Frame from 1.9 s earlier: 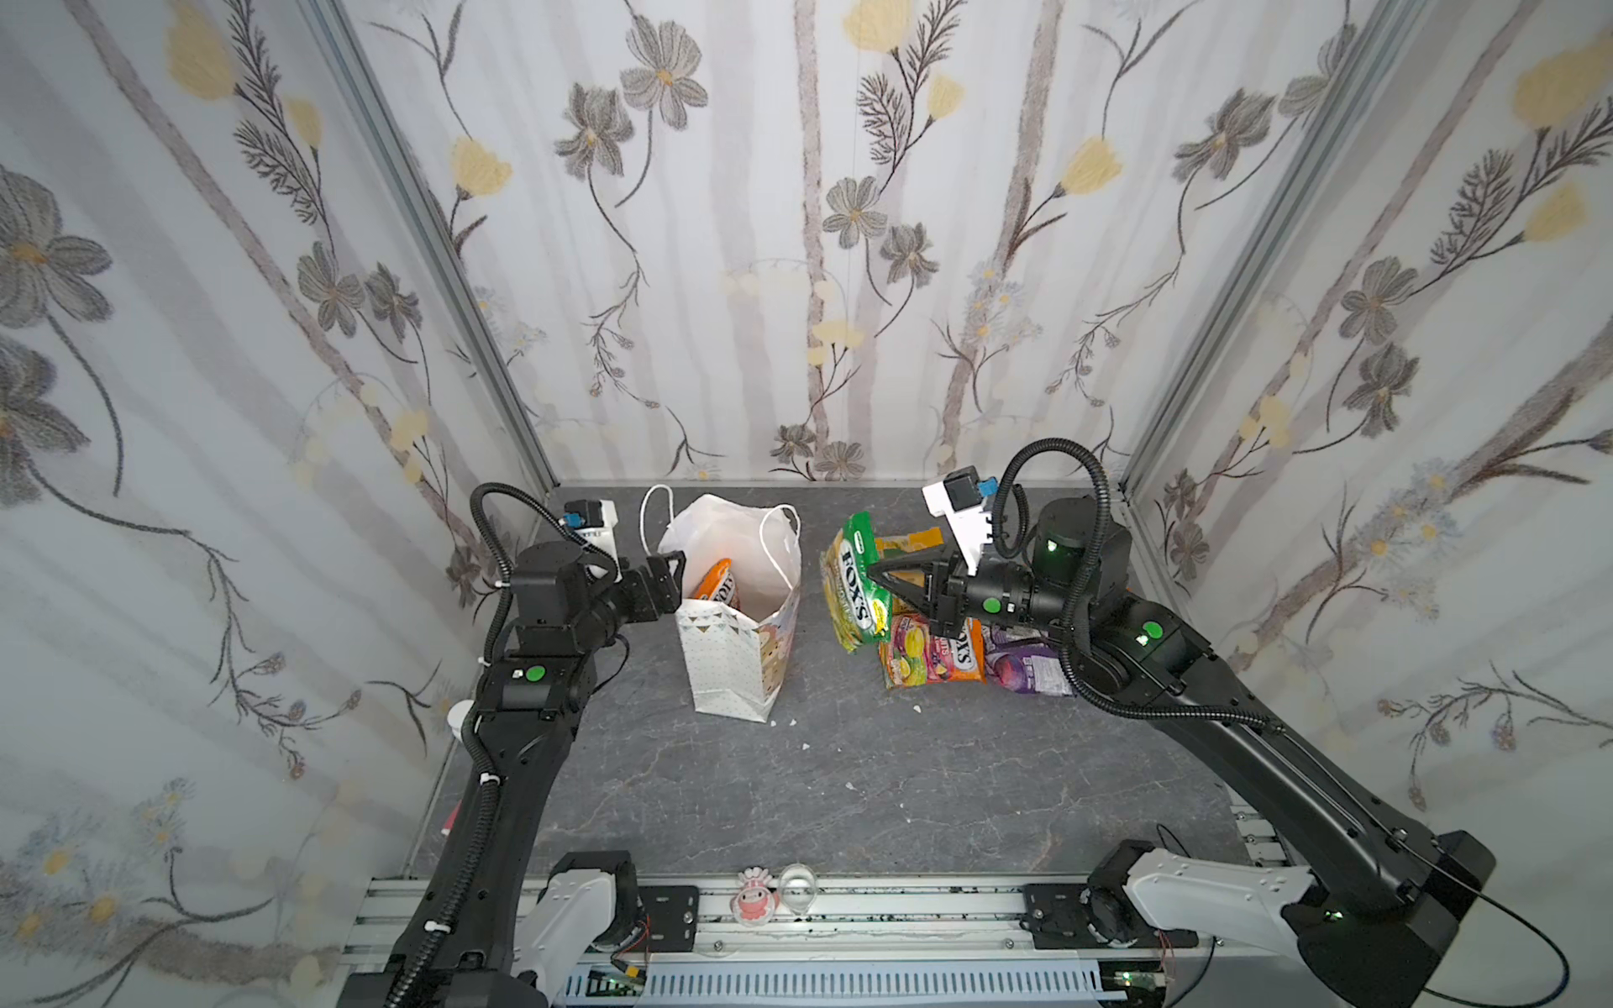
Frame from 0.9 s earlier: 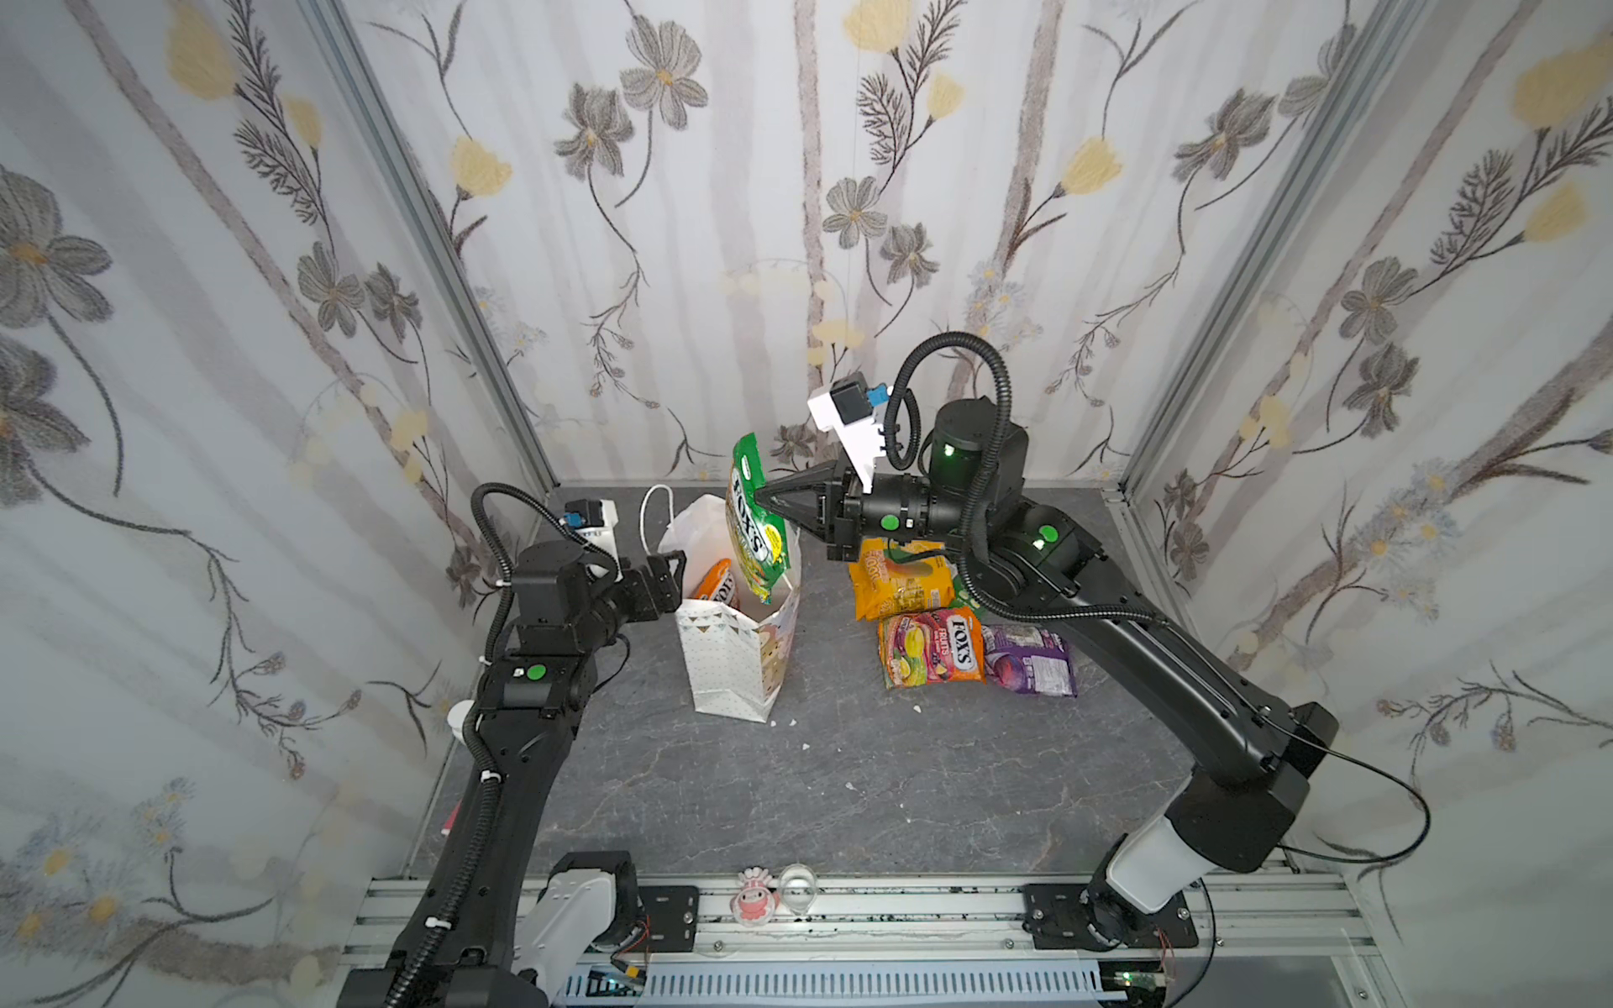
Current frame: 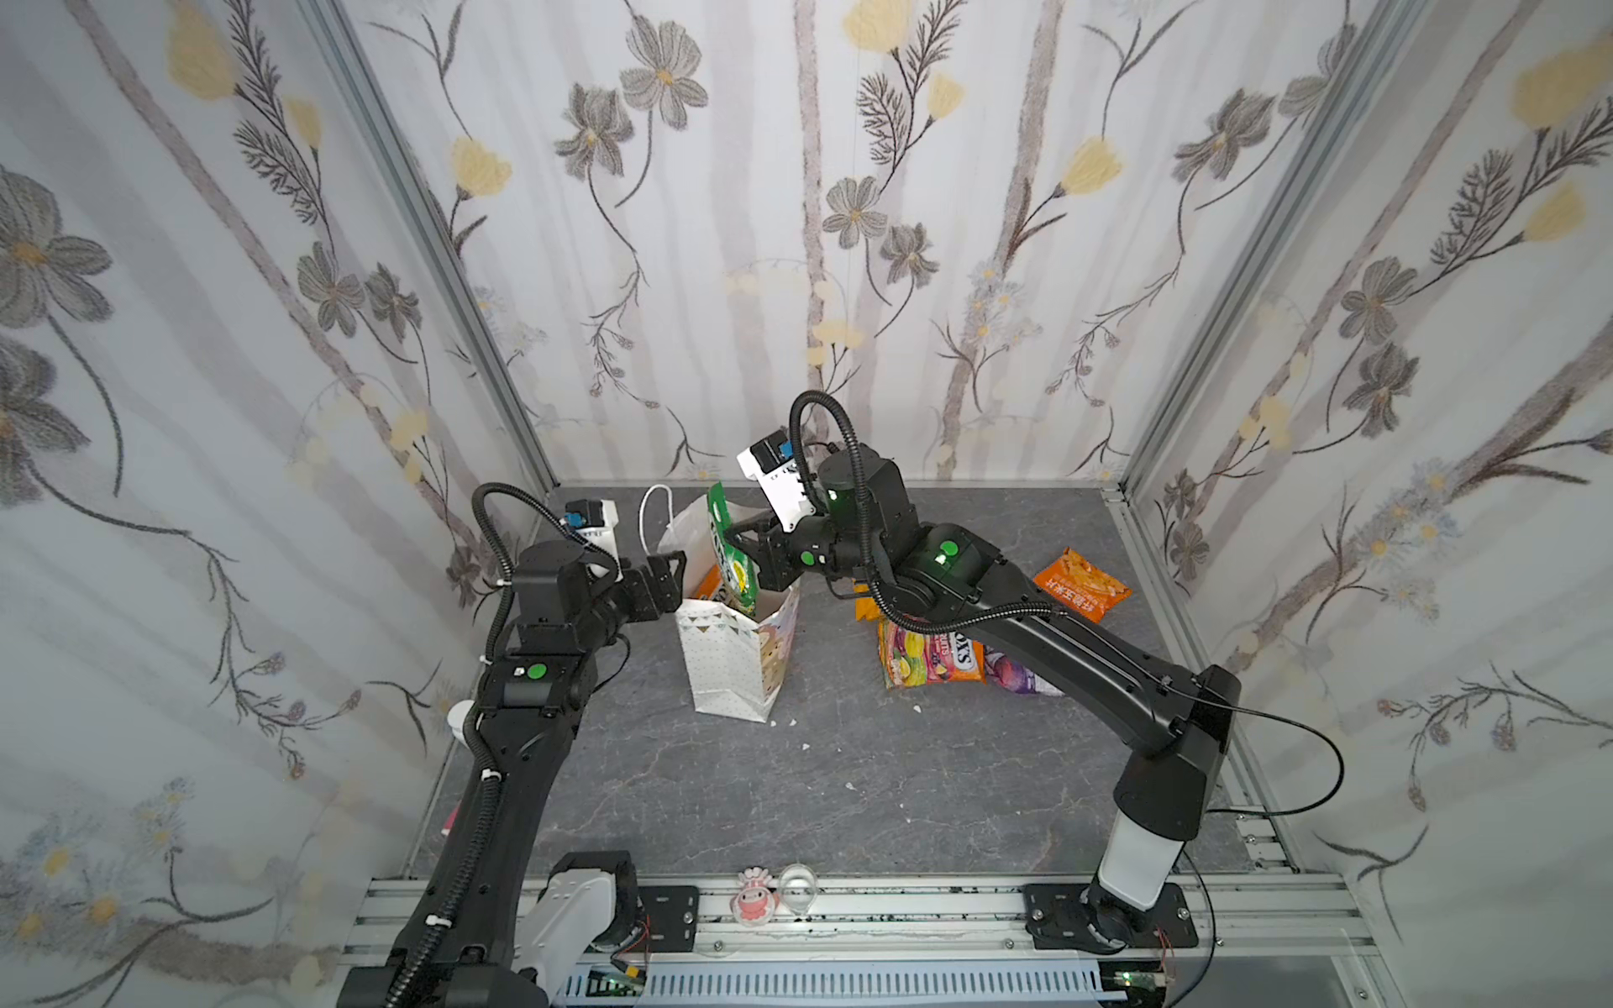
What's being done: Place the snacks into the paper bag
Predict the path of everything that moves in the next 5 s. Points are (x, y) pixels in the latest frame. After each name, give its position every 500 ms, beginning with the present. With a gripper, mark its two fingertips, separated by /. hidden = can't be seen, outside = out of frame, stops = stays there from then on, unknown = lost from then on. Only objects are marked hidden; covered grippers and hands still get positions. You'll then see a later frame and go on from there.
green Fox's candy packet: (731, 549) (743, 559) (756, 567) (741, 587) (743, 599) (745, 611) stops
robot's right gripper: (727, 533)/(727, 533) (742, 532)/(742, 532) (756, 542)/(756, 542) (736, 564)/(736, 564) (725, 563)/(744, 554) (712, 559)/(731, 549) (818, 553)/(837, 544) (938, 591)/(955, 590) (944, 622)/(963, 622) (976, 665)/(1002, 673) (978, 687)/(996, 703)

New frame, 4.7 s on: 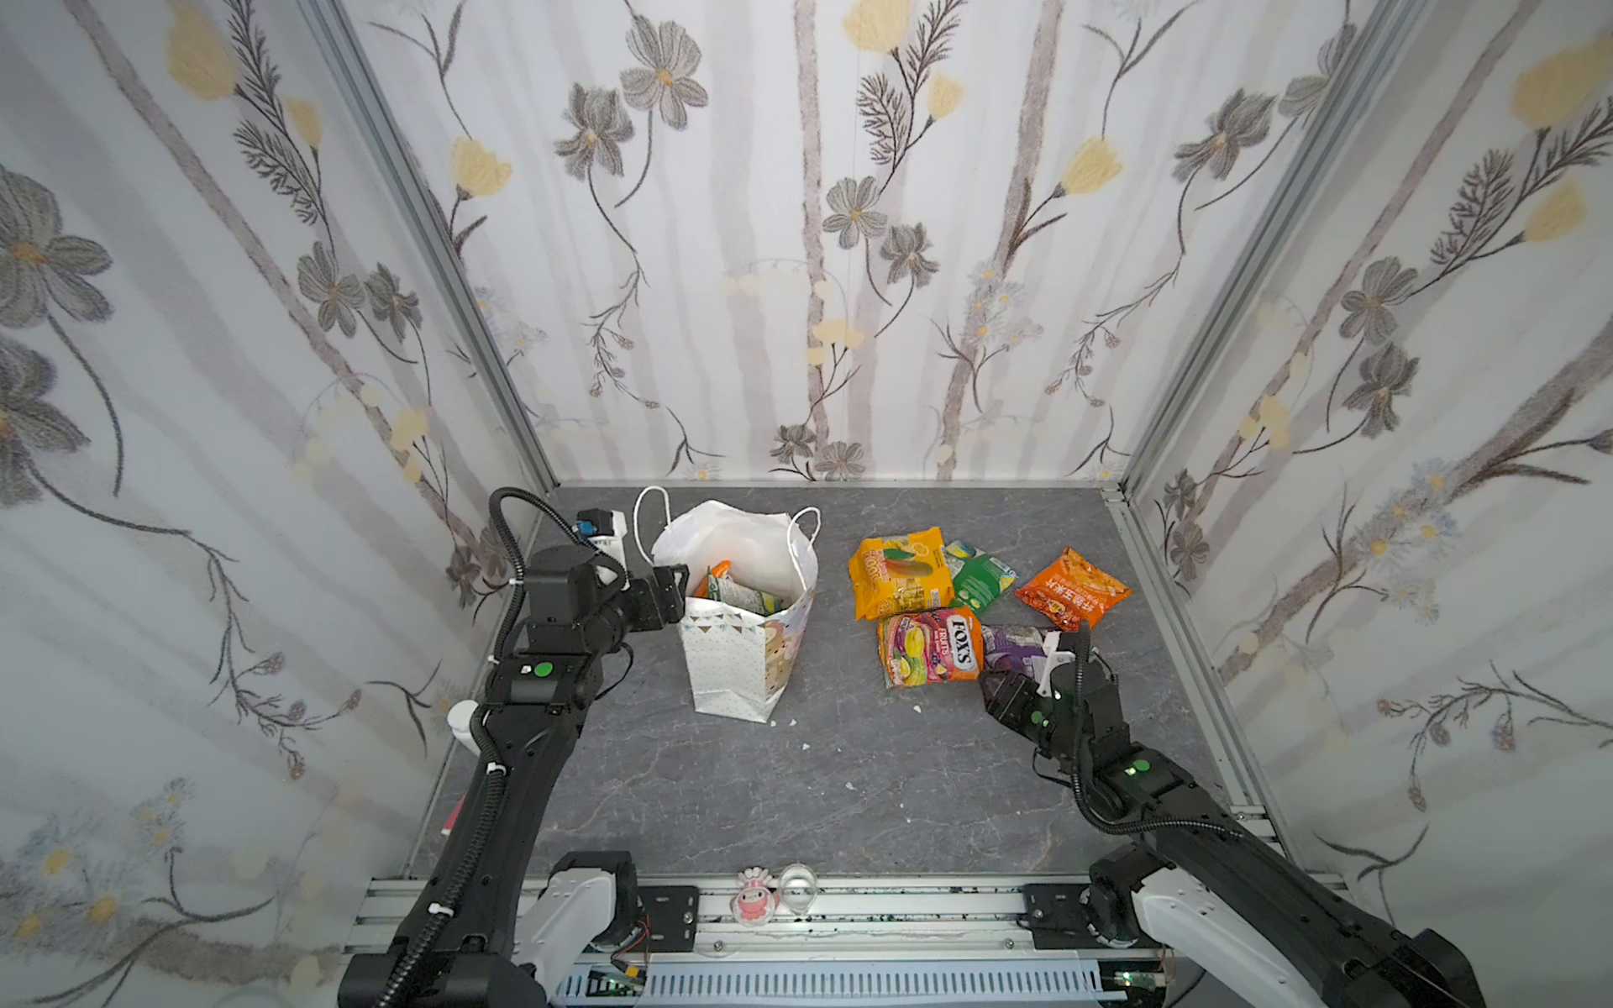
robot's right gripper: (979, 677)/(1001, 690) (976, 683)/(993, 700) (964, 678)/(979, 695) (966, 676)/(982, 694) (957, 673)/(973, 691) (961, 661)/(973, 676) (962, 663)/(962, 663) (970, 654)/(971, 654) (956, 658)/(975, 682) (944, 653)/(956, 674) (946, 652)/(950, 662)

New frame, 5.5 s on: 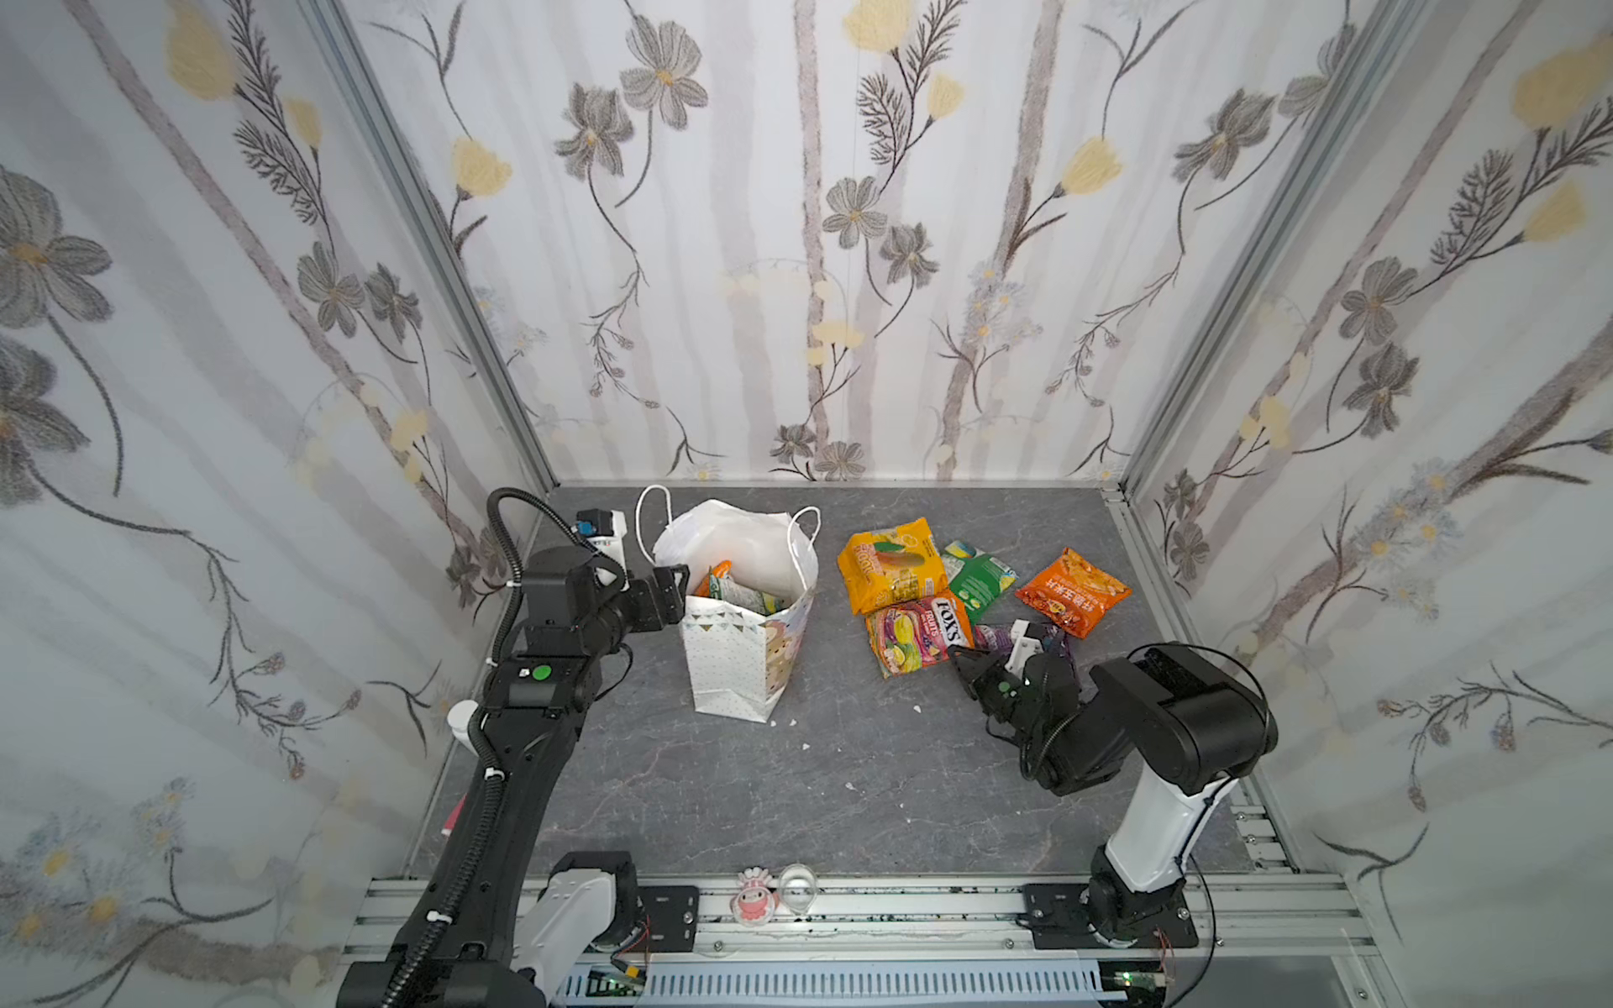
orange and pink Fox's candy packet: (920, 635) (930, 633) (943, 630) (940, 606) (933, 579) (887, 549) (823, 518) (752, 502) (720, 516) (730, 526) (737, 537)
robot's right gripper: (948, 650)/(948, 650) (944, 622)/(944, 622) (947, 619)/(947, 619) (947, 600)/(947, 600) (938, 563)/(938, 563) (892, 529)/(892, 529) (825, 489)/(825, 489) (744, 478)/(744, 478) (710, 502)/(710, 502) (726, 509)/(726, 509) (732, 512)/(732, 512)

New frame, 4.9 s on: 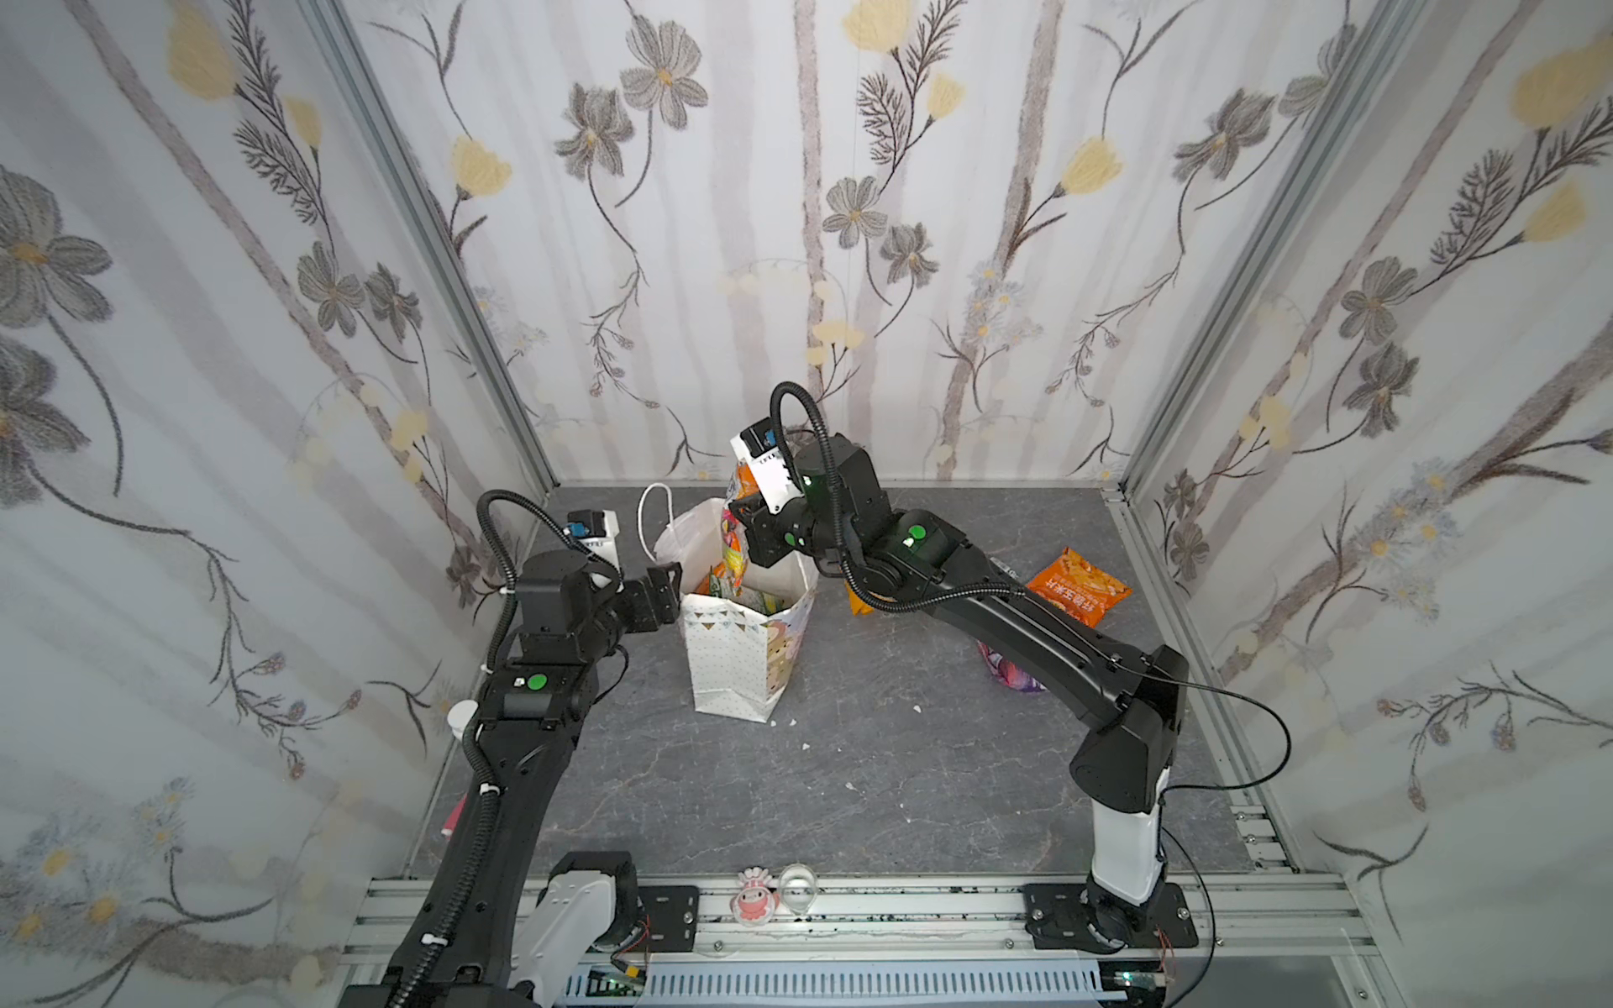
orange and pink Fox's candy packet: (738, 534) (731, 549) (723, 564) (759, 592) stops
robot's right gripper: (732, 507)/(732, 507) (708, 540)/(708, 540) (698, 546)/(704, 541) (692, 529)/(712, 515) (750, 536)/(771, 522) (830, 532)/(854, 521) (929, 515)/(957, 511) (943, 533)/(970, 533) (930, 557)/(955, 557) stops

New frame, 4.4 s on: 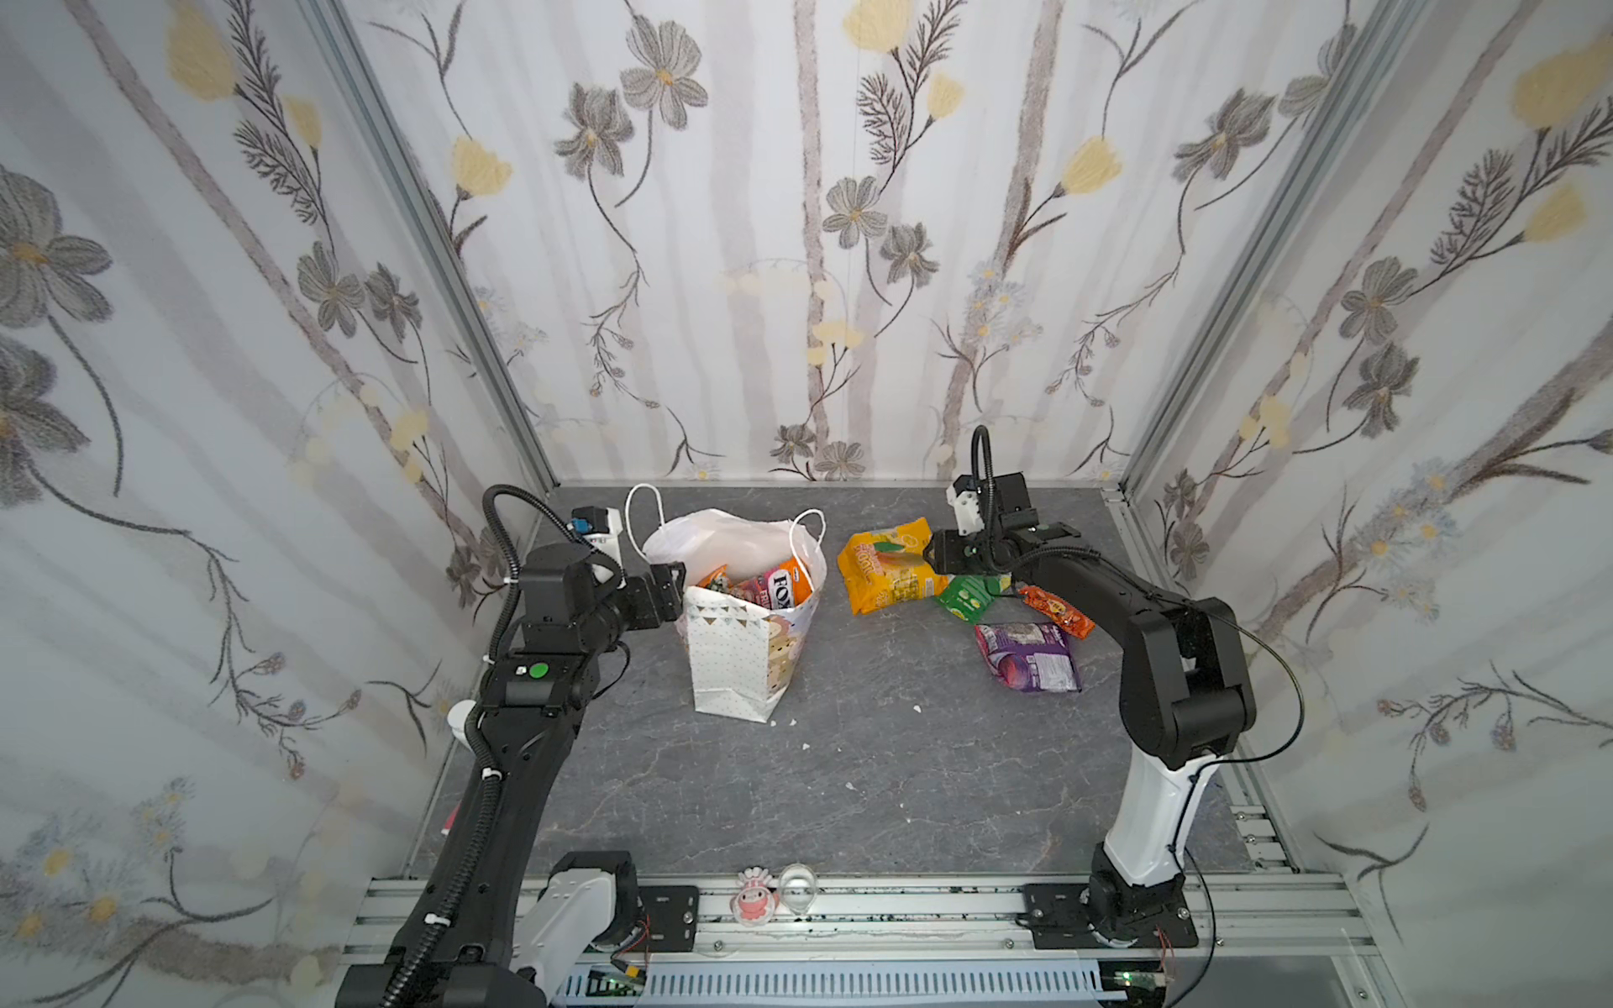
yellow snack pouch: (892, 567) (892, 567) (892, 567) (890, 567) (890, 569) (908, 567) (908, 549) (895, 520) (883, 495) (872, 494) (884, 581)
robot's right gripper: (926, 554)/(950, 554) (922, 564)/(947, 563) (920, 573)/(939, 572) (924, 573)/(924, 573) (915, 569)/(915, 569) (918, 549)/(918, 549) (923, 524)/(923, 524) (912, 487)/(912, 487) (901, 445)/(901, 445) (882, 428)/(882, 428) (888, 530)/(888, 530)

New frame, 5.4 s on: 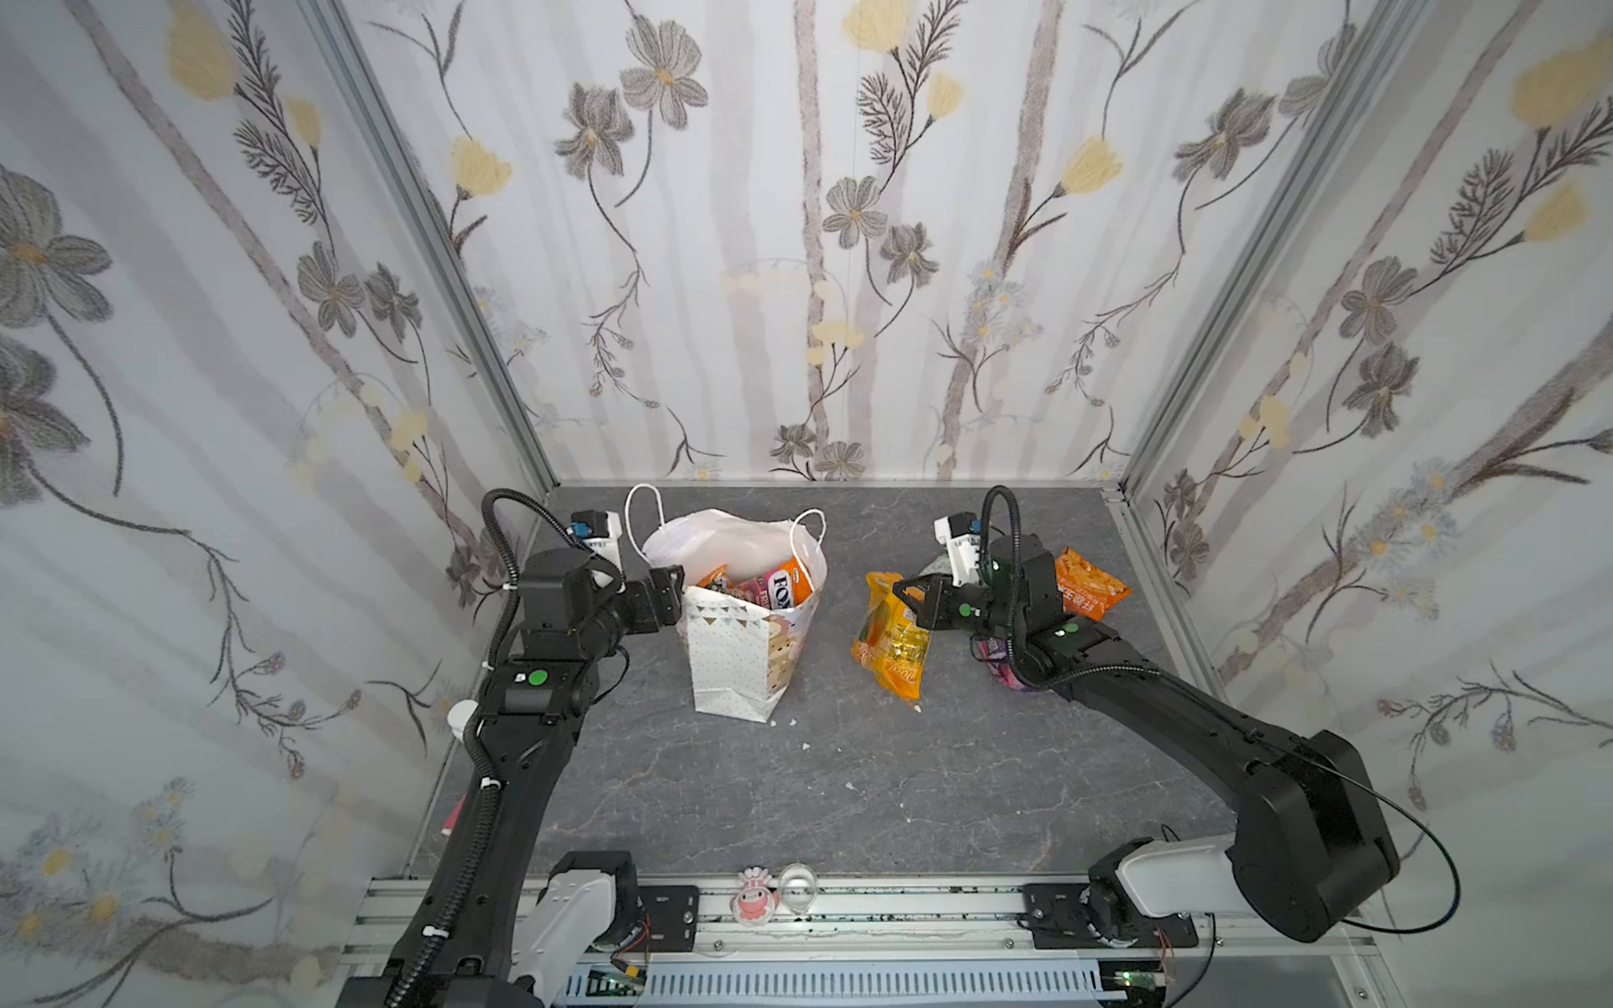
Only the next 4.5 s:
yellow snack pouch: (892, 638) (898, 671) (912, 693) (912, 693) (912, 693) (912, 693) (909, 688) (906, 682) (891, 669) (864, 621)
robot's right gripper: (894, 588)/(894, 588) (931, 621)/(931, 621) (945, 641)/(968, 644) (911, 760)/(934, 759) (909, 759)/(927, 759) (905, 746)/(919, 748) (907, 742)/(907, 742) (903, 708)/(903, 708) (896, 668)/(896, 668) (876, 613)/(876, 613)

